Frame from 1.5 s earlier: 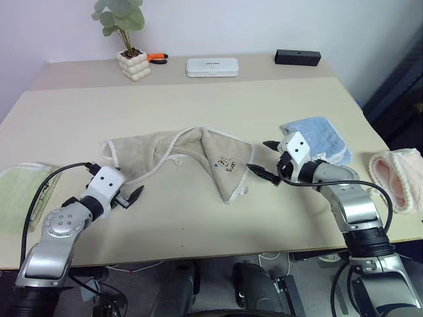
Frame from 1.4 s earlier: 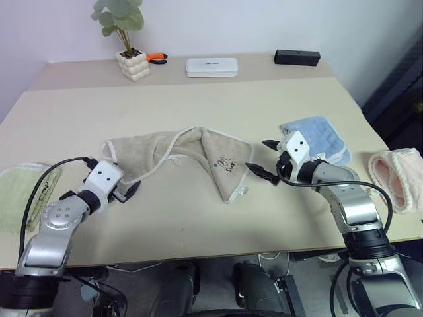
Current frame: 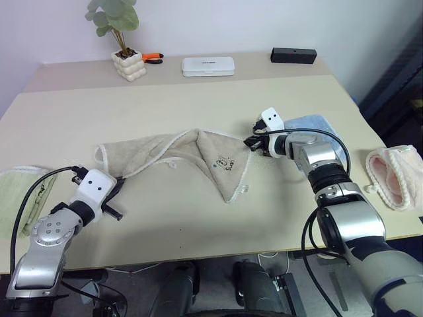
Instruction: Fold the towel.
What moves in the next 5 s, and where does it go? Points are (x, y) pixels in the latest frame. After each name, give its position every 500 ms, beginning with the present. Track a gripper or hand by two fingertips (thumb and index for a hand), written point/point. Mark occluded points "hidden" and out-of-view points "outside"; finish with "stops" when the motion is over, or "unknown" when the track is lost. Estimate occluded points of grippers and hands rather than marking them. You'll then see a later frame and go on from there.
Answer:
beige towel: (181, 157) (180, 144) (169, 98) (167, 128) (177, 164) (171, 163) (171, 163) (171, 163) (171, 163) (179, 162) (197, 162)
left gripper: (120, 177)/(124, 178) (107, 151)/(111, 152) (66, 74)/(70, 76) (65, 142)/(69, 144) (77, 186)/(81, 188) (82, 159)/(90, 161) (71, 155)/(97, 160) (115, 154)/(142, 168) (170, 168)/(192, 190) stops
right gripper: (245, 139)/(244, 142) (254, 115)/(253, 118) (271, 55)/(270, 58) (262, 116)/(261, 119) (268, 153)/(268, 157) (251, 132)/(249, 138) (258, 126)/(247, 143) (262, 147)/(248, 159) (241, 159)/(241, 164) (259, 149)/(259, 153) (266, 143)/(266, 146)
human hand: outside outside outside (420, 128)/(416, 125) outside outside (404, 118)/(398, 122) (371, 99)/(365, 102) (370, 101)/(364, 104) (401, 119)/(392, 121) (409, 126)/(399, 129)

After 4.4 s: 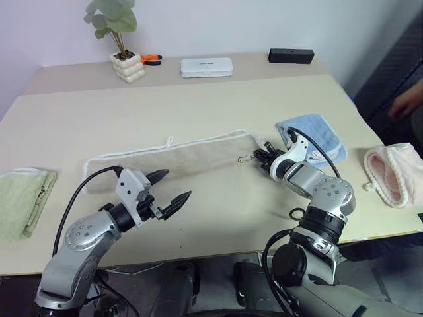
beige towel: (174, 162) (201, 161) (183, 164) (182, 164) (182, 164) (177, 164) (172, 163) (166, 162) (153, 162) (164, 162) (166, 163)
left gripper: (169, 170)/(192, 191) (169, 171)/(191, 190) (167, 171)/(190, 189) (167, 172)/(190, 190) (165, 169)/(189, 187) (152, 167)/(171, 181) (131, 163)/(143, 172) (111, 159)/(115, 163) (113, 153)/(120, 158) (165, 160)/(180, 168) (133, 144)/(140, 145)
right gripper: (254, 152)/(254, 156) (280, 136)/(280, 140) (213, 168)/(211, 172) (202, 162)/(196, 181) (211, 157)/(208, 162) (204, 157)/(201, 168) (200, 150)/(195, 172) (196, 143)/(188, 176) (206, 147)/(196, 179) (213, 149)/(202, 180) (208, 148)/(204, 158)
human hand: (399, 117)/(391, 119) (408, 127)/(399, 130) (410, 120)/(403, 124) (409, 119)/(403, 123) (400, 114)/(394, 119) (400, 113)/(393, 118) (398, 113)/(392, 117) (396, 112)/(390, 116) (394, 112)/(388, 116) (389, 110)/(383, 115) (388, 110)/(383, 114)

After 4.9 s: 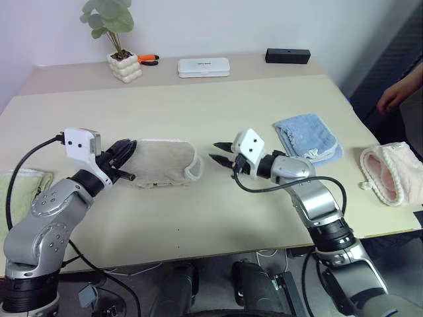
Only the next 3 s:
beige towel: (166, 162) (165, 165) (164, 166) (163, 167) (210, 157) (269, 144) (317, 133)
left gripper: (130, 139)/(137, 141) (146, 161)/(153, 164) (132, 176)/(140, 179) (133, 184)/(141, 189) (149, 178)/(157, 183) (168, 169)/(175, 174) (183, 162)/(190, 166)
right gripper: (213, 144)/(208, 155) (189, 164)/(186, 170) (206, 161)/(190, 171) (181, 168)/(179, 172) (218, 161)/(221, 164) (274, 150)/(276, 154) (327, 127)/(329, 141)
human hand: (387, 110)/(382, 114) (390, 110)/(385, 114) (390, 110)/(386, 115) (389, 111)/(384, 115) (391, 111)/(386, 115) (395, 110)/(389, 115) (399, 110)/(392, 114)

